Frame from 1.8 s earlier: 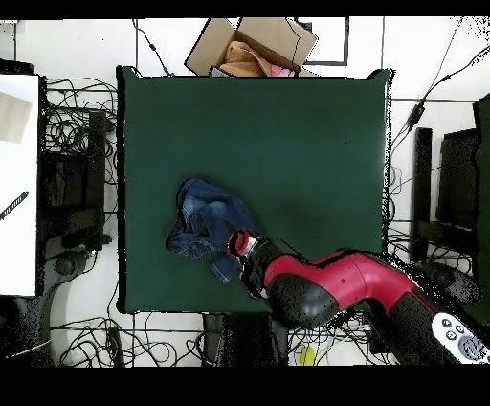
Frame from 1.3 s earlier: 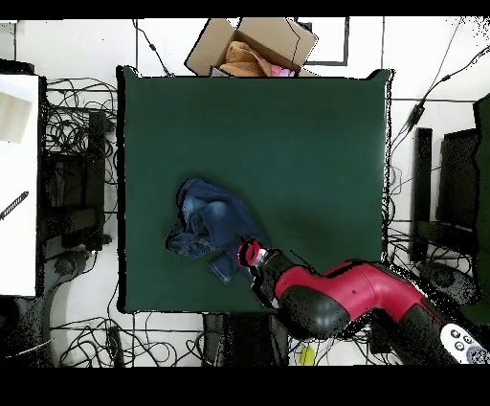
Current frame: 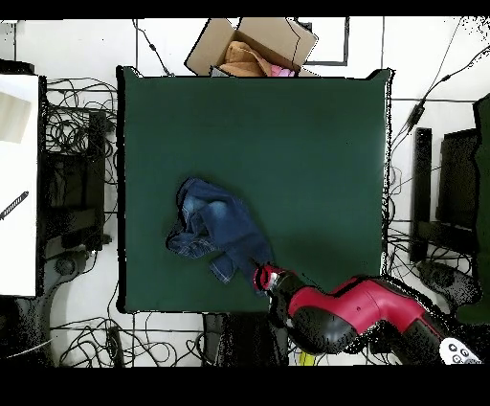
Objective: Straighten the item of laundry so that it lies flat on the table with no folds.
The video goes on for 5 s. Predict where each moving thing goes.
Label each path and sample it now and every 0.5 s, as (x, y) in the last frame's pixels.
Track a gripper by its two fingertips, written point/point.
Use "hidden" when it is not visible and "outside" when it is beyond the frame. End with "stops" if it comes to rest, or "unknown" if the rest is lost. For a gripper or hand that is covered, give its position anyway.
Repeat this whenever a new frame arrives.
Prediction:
gripper: (254, 260)/(266, 261) (254, 273)/(267, 274) (251, 285)/(263, 286) (249, 297)/(261, 297) (249, 302)/(260, 303) (256, 305)/(269, 304) (268, 304)/(281, 300) stops

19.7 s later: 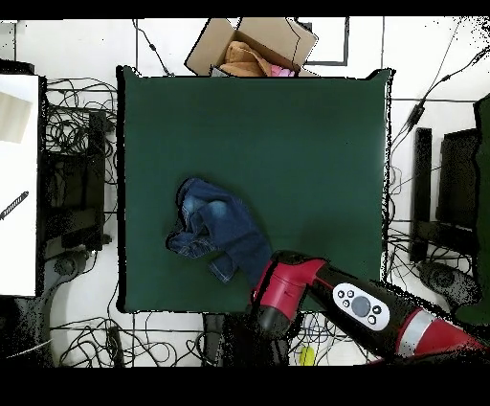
blue denim jeans: (224, 231) (224, 231) (224, 231) (224, 231) (224, 229) (223, 228) (220, 226) (218, 223) stops
gripper: (264, 290)/(277, 289) (264, 289)/(277, 288) (263, 287)/(277, 287) (263, 286)/(277, 285) (263, 279)/(276, 279) (263, 269)/(276, 269) (262, 249)/(276, 249) (258, 228)/(272, 227) (261, 218)/(261, 218) (265, 217)/(265, 217) (268, 218)/(268, 218)

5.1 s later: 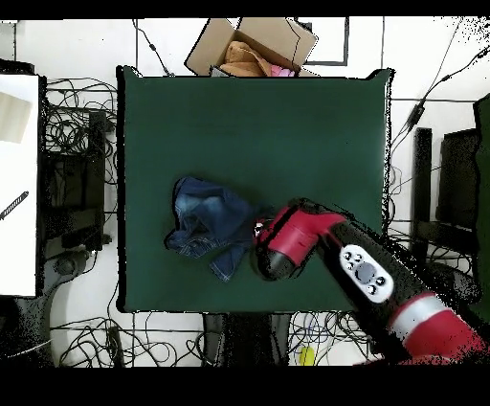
blue denim jeans: (219, 222) (236, 225) (245, 228) (247, 228) (248, 228) (249, 228) (260, 228) (281, 226) (294, 224) stops
gripper: (274, 220)/(274, 220) (322, 241)/(322, 241) (332, 252)/(332, 252) (332, 252)/(332, 252) (333, 251)/(333, 251) (335, 251)/(335, 251) (352, 252)/(352, 252) (381, 254)/(381, 254) (396, 252)/(396, 252) (397, 257)/(397, 257) (399, 258)/(399, 258)

